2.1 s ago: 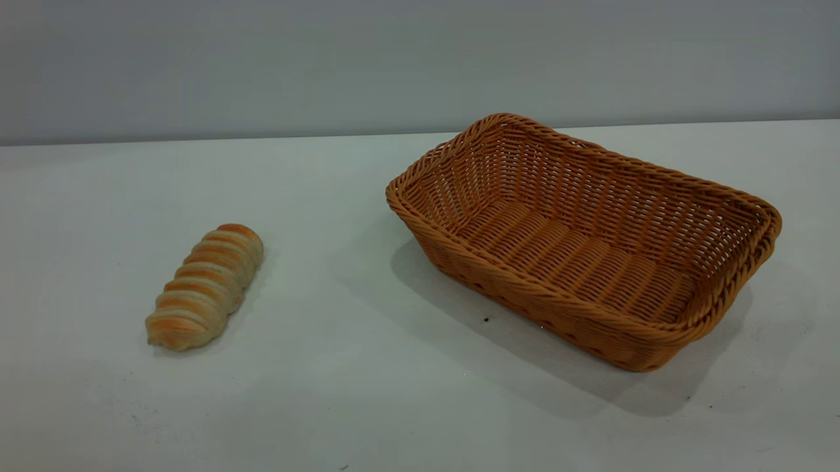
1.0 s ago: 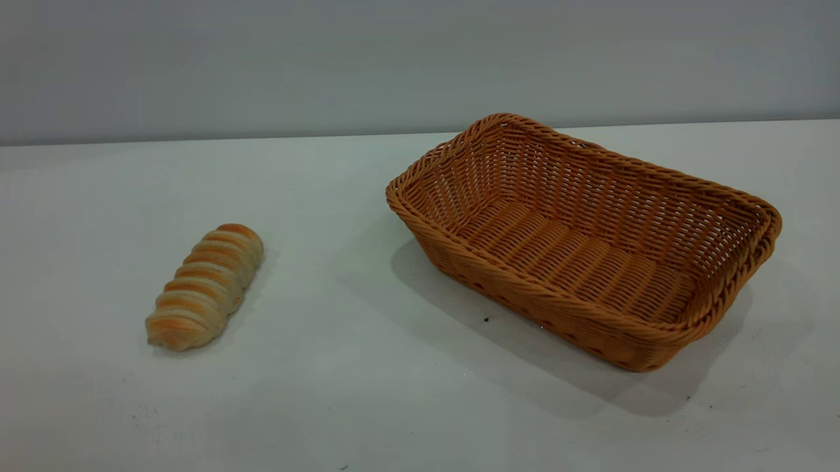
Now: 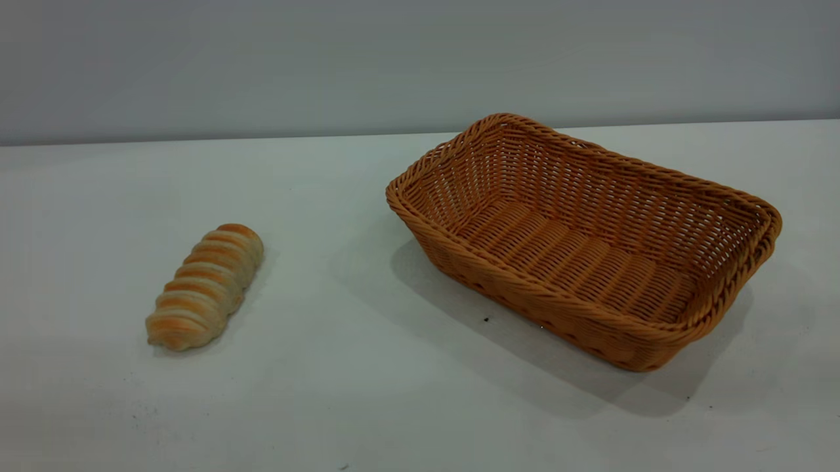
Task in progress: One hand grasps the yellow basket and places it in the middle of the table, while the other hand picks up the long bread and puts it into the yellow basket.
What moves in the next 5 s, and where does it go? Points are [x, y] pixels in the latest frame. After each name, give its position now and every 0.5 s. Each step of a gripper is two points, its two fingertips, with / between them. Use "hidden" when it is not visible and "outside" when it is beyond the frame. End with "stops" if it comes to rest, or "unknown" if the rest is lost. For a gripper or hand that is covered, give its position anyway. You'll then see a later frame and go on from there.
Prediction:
orange-brown wicker basket: [583, 246] [583, 246] [583, 246] [583, 246] [583, 246] [583, 246] [582, 246] [579, 246] [537, 250] [464, 256] [408, 266]
robot's left gripper: outside outside outside outside outside [172, 10]/[202, 19] [170, 8]/[199, 18] [169, 5]/[197, 15] [173, 20]/[201, 30] stops
robot's right gripper: outside outside outside [773, 57]/[825, 73] [752, 171]/[805, 188] [757, 246]/[811, 264] [729, 245]/[778, 266] [659, 320]/[706, 339] [664, 331]/[683, 339] [586, 273]/[604, 278] [539, 285]/[557, 286]

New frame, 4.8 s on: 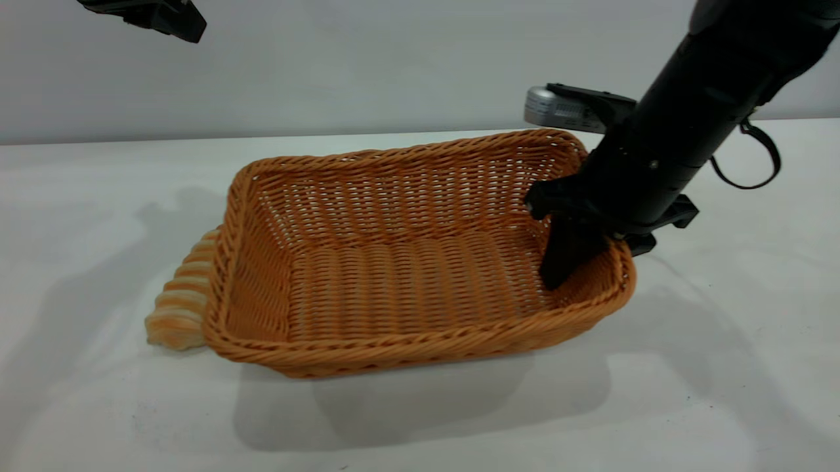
orange-brown wicker basket: [415, 260] [393, 280] [390, 285] [403, 285] [413, 286] stops
long ridged bread: [205, 287] [205, 287] [205, 287] [205, 287] [205, 287] [205, 287] [205, 287] [205, 287] [205, 287] [205, 287] [206, 267]
robot's left gripper: [175, 22]/[202, 32] [176, 23]/[203, 33] [177, 24]/[203, 34] [177, 23]/[204, 33] [178, 24]/[205, 33] [180, 28]/[207, 38] [182, 32]/[208, 40] [193, 117]/[218, 122] [182, 202]/[207, 202] [194, 255]/[215, 255] [204, 251]/[205, 251]
robot's right gripper: [549, 277]/[567, 277] [521, 312]/[539, 314] [506, 302]/[539, 304] [507, 303]/[550, 303] [530, 258]/[573, 259] [615, 80]/[661, 80] outside outside outside outside outside

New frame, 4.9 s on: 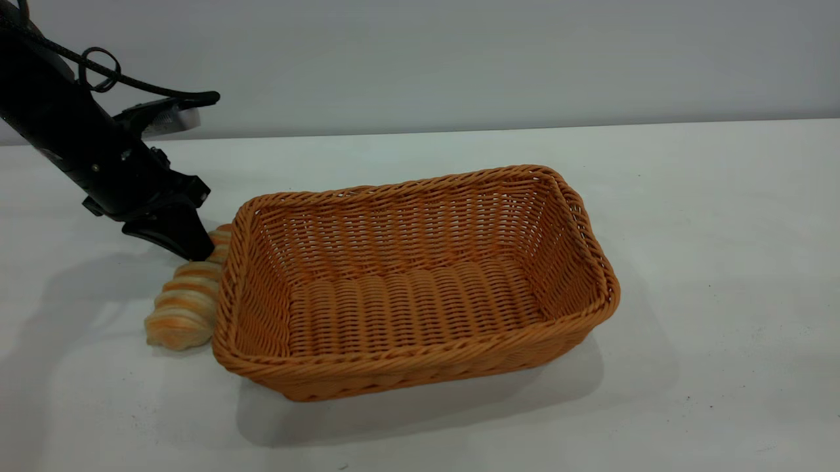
long ridged bread: [203, 287] [212, 203] [224, 104] [342, 199] [459, 294] [453, 299] stops
robot's left gripper: [204, 255]/[205, 255] [212, 170]/[213, 169] [223, 64]/[224, 64] [409, 155]/[410, 155] [425, 209]/[451, 217] [370, 42]/[407, 52] outside outside outside outside outside

